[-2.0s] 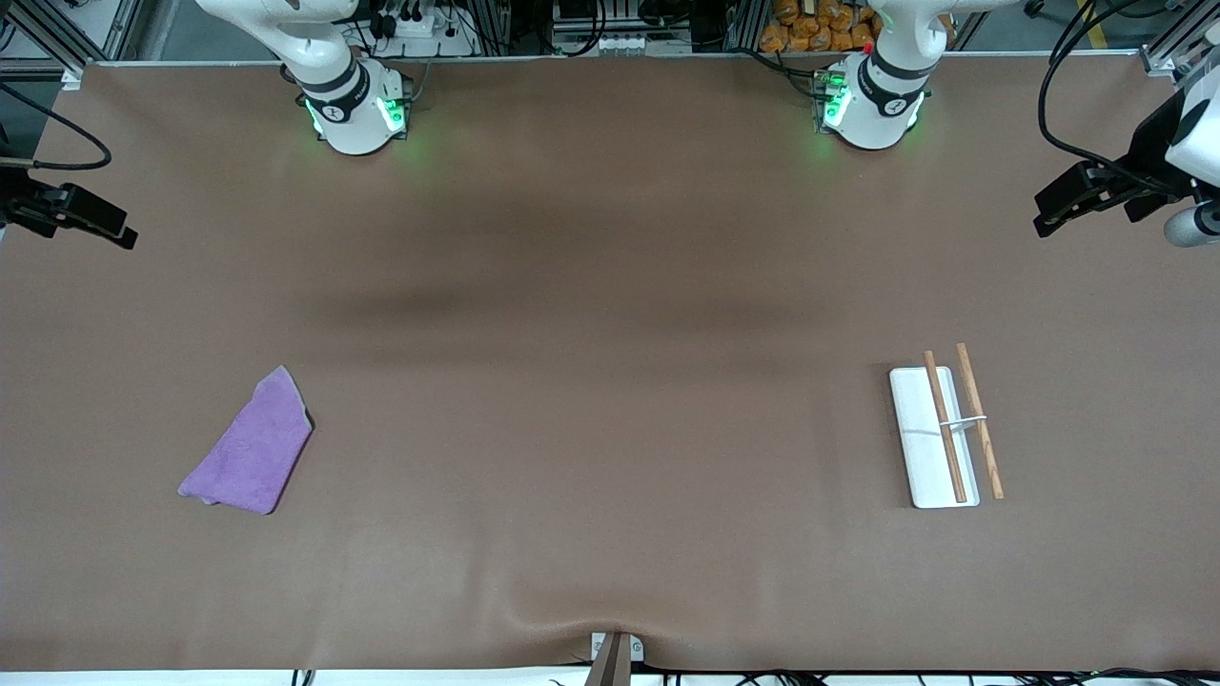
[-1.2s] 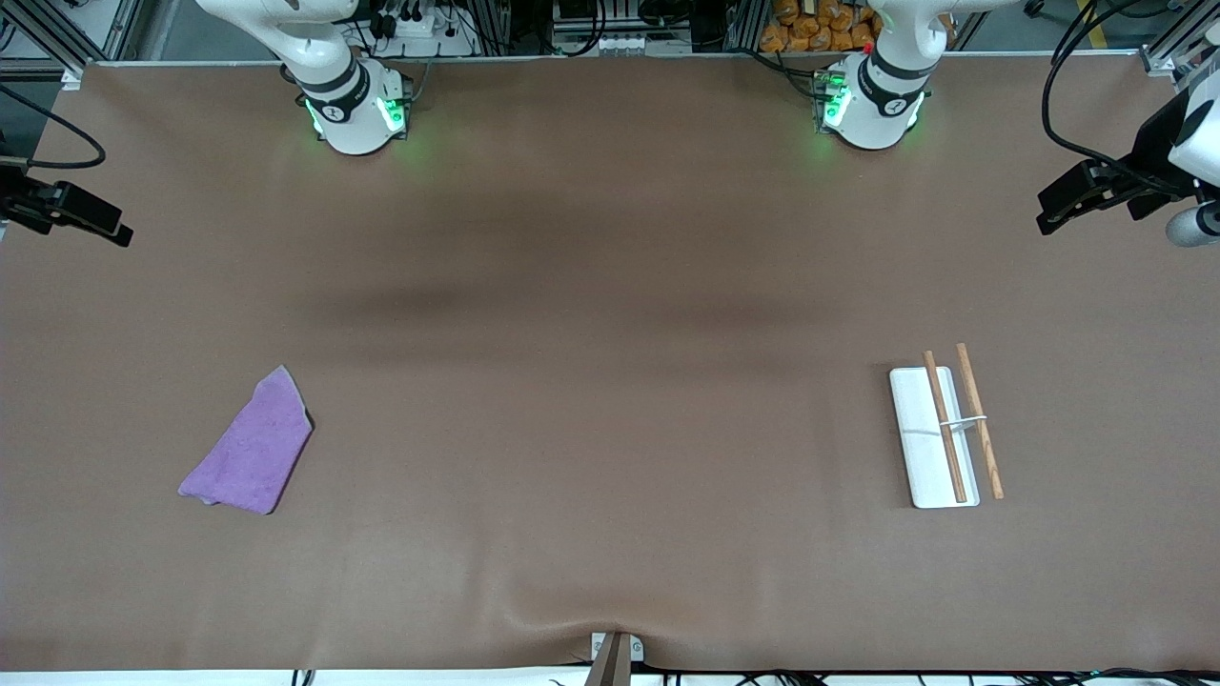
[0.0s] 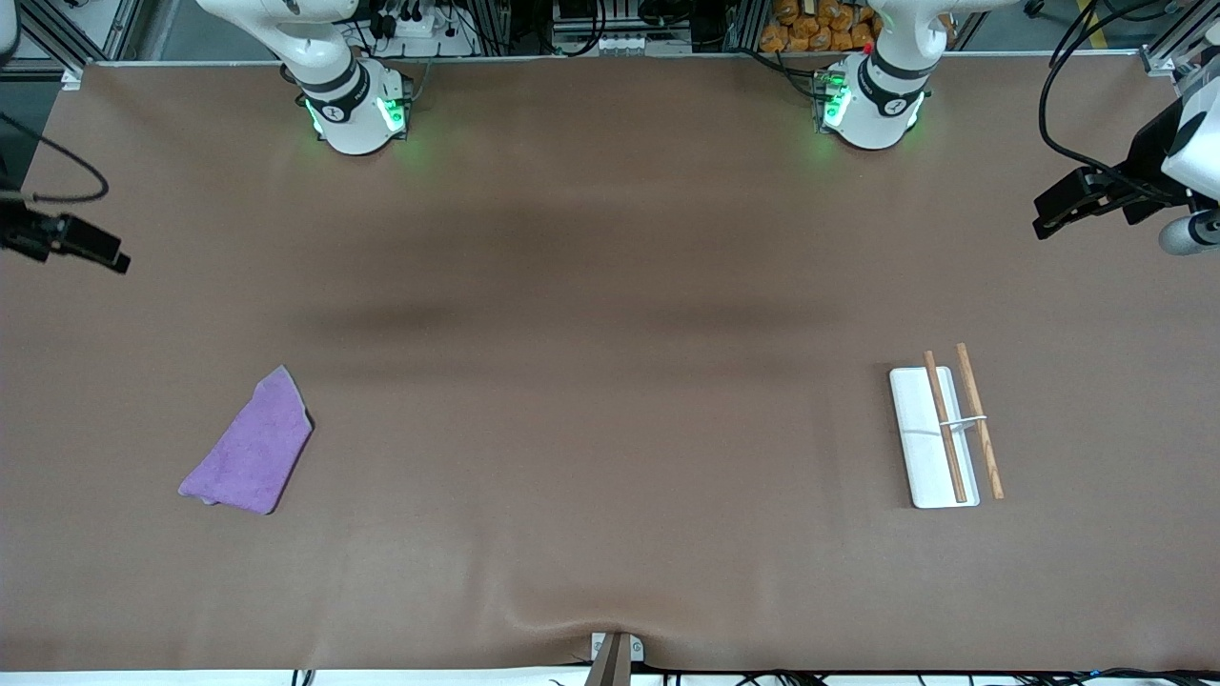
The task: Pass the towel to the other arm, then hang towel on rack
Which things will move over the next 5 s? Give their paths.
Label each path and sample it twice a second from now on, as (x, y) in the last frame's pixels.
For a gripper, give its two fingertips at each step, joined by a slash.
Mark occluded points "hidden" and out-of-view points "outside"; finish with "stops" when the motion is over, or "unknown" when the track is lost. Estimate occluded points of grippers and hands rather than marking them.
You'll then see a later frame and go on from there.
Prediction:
purple towel: (254, 450) (254, 450) (254, 450) (254, 450) (253, 450) (250, 453) (246, 455) (238, 459) (242, 458) (321, 422) (471, 354)
robot's left gripper: (1040, 233)/(1122, 218) (1040, 235)/(1121, 220) (1038, 237)/(1120, 223) (1038, 239)/(1119, 224) (1038, 240)/(1119, 226) (1038, 241)/(1119, 227) (1039, 241)/(1120, 227) (1040, 241)/(1121, 227) (1034, 250)/(1115, 237) (1022, 254)/(1101, 242) (951, 300)/(1013, 285)
robot's right gripper: (50, 258)/(124, 269) (71, 345)/(134, 356) (103, 411)/(159, 423) (149, 458)/(198, 469) (186, 471)/(231, 480) (185, 473)/(228, 482) (206, 485)/(223, 488) (206, 495)/(210, 495) (204, 471)/(208, 470) (285, 432)/(289, 430) (454, 364)/(457, 360)

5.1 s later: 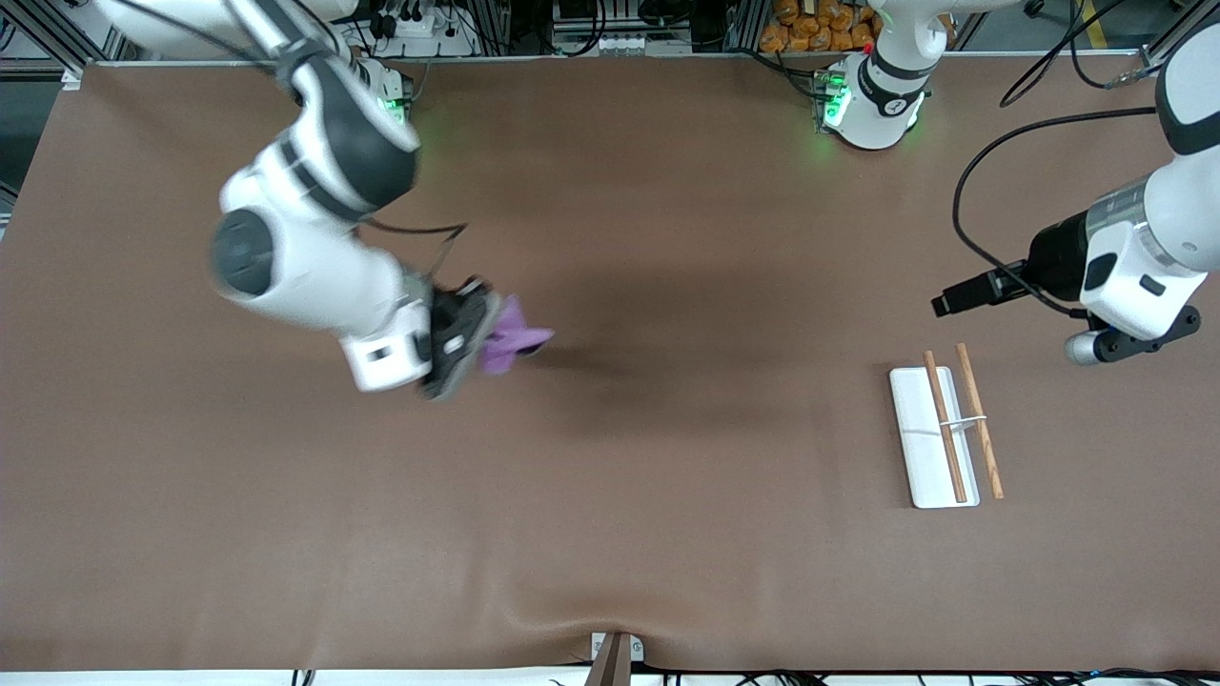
purple towel: (509, 337) (642, 266) (683, 247) (691, 246) (690, 247) (690, 248) (690, 248) (693, 252) (732, 282) (785, 297) (840, 344)
robot's left gripper: (939, 308)/(996, 290) (888, 323)/(933, 294) (833, 301)/(881, 266) (780, 275)/(825, 232) (737, 273)/(771, 226) (711, 262)/(737, 220) (708, 249)/(718, 231) (715, 247)/(716, 246) (769, 263)/(769, 261) (833, 274)/(834, 273) (862, 318)/(863, 317)
robot's right gripper: (489, 345)/(492, 340) (632, 264)/(634, 259) (675, 233)/(677, 229) (674, 241)/(676, 236) (673, 243)/(675, 239) (673, 243)/(676, 239) (674, 242)/(676, 238) (674, 243)/(676, 238) (667, 258)/(680, 231) (610, 307)/(643, 252) (456, 385)/(504, 336)

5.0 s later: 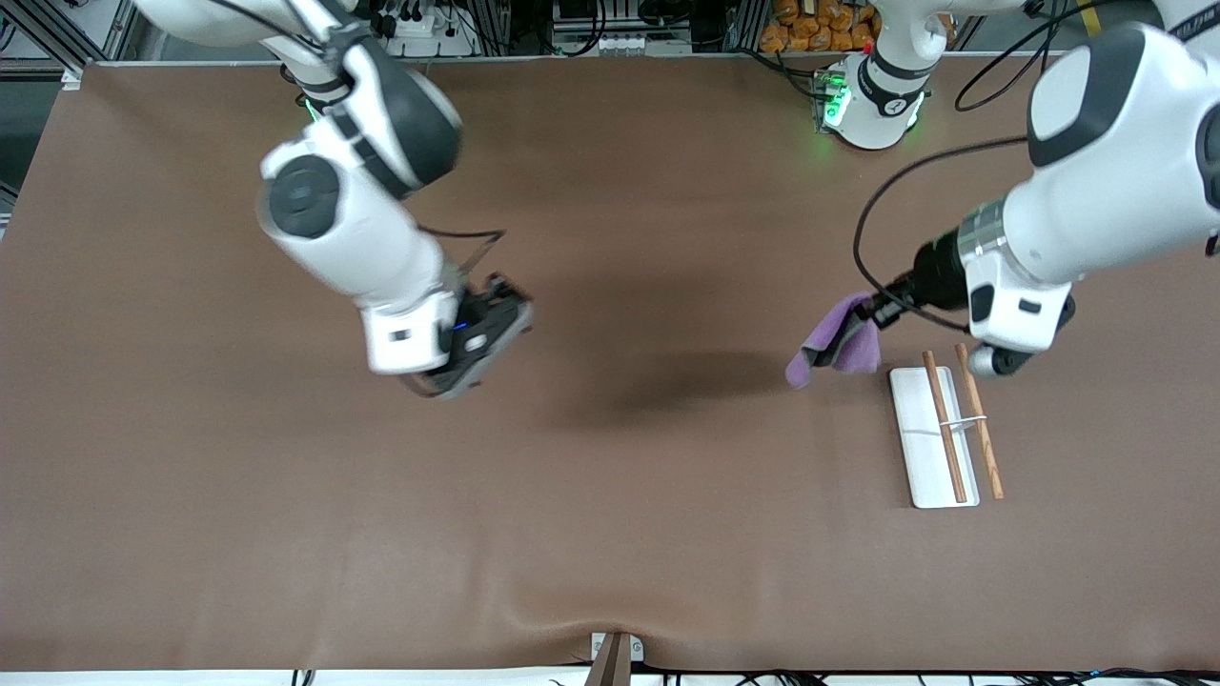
purple towel: (839, 339) (862, 380) (916, 403) (965, 402) (977, 404) (975, 405) (973, 406) (966, 406) (958, 406) stops
robot's left gripper: (860, 311)/(861, 310) (915, 369)/(915, 368) (975, 393)/(976, 393) (1042, 394)/(1043, 393) (1060, 399)/(1061, 399) (1049, 406)/(1050, 406) (1050, 407)/(1051, 407) (1042, 409)/(1049, 406) (1061, 410)/(1098, 410) (1111, 410)/(1158, 417) (1110, 357)/(1163, 349)
robot's right gripper: (475, 379)/(521, 330) (274, 384)/(337, 346) (117, 318)/(196, 295) (27, 255)/(112, 243) (35, 213)/(110, 217) (30, 213)/(105, 218) (30, 212)/(105, 218) (31, 214)/(106, 219) (19, 208)/(98, 217) (26, 209)/(103, 217) (29, 209)/(105, 217)

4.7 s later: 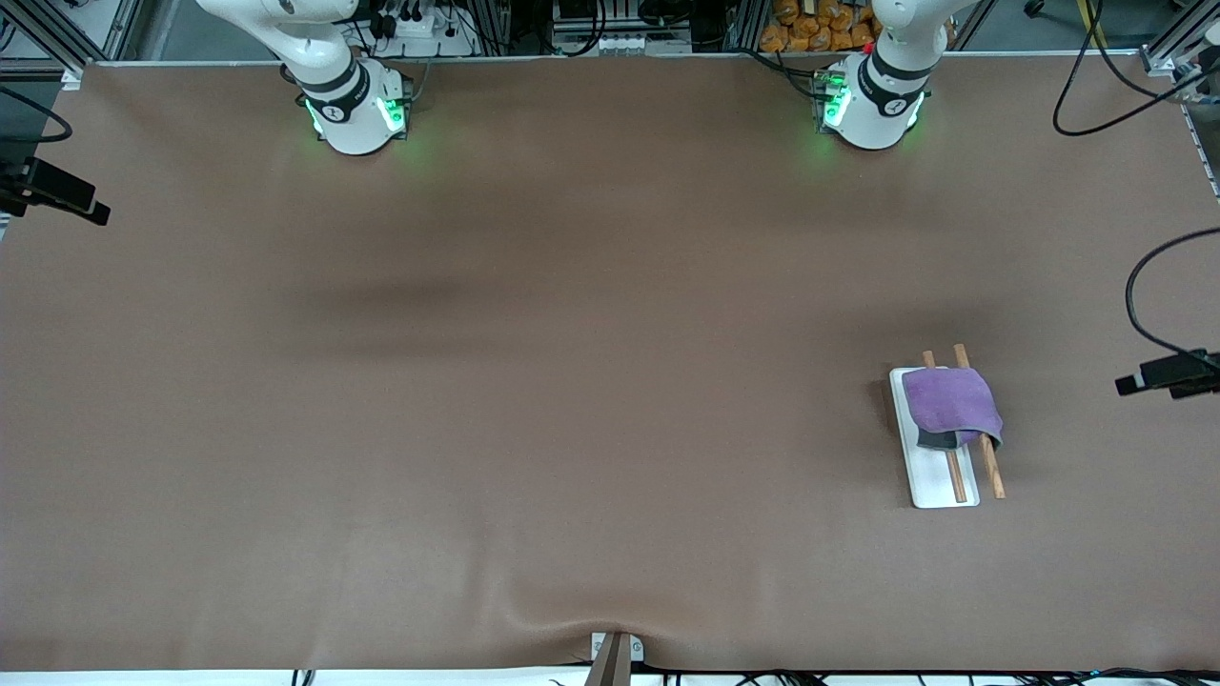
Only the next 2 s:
robot's left gripper: (1121, 390)/(1170, 393) (1098, 335)/(1166, 322) (1076, 302)/(1158, 292) (1049, 255)/(1133, 241) (1054, 252)/(1135, 237)

